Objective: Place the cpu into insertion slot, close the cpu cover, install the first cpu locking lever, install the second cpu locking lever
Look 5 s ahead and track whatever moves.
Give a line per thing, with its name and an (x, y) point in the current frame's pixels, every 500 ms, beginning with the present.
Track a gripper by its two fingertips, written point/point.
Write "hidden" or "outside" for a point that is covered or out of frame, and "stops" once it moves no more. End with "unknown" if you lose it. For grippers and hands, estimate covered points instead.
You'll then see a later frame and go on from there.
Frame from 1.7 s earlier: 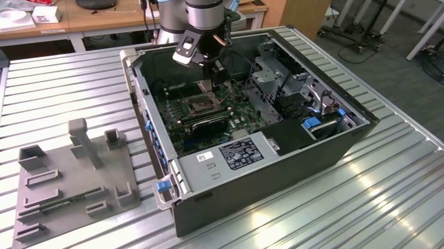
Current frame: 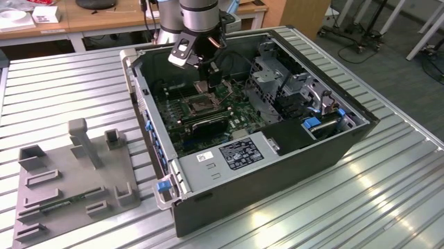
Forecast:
square silver CPU: (203, 86) (203, 86) (203, 86) (201, 88) (201, 88) (201, 89) (201, 90) (201, 92) (201, 94) (201, 96) (200, 98)
gripper: (213, 94)/(206, 84) (213, 94)/(206, 84) (212, 95)/(206, 85) (211, 96)/(204, 86) (210, 96)/(203, 86) (210, 97)/(203, 86) (209, 99)/(203, 89) (209, 100)/(203, 90) (209, 102)/(203, 92) stops

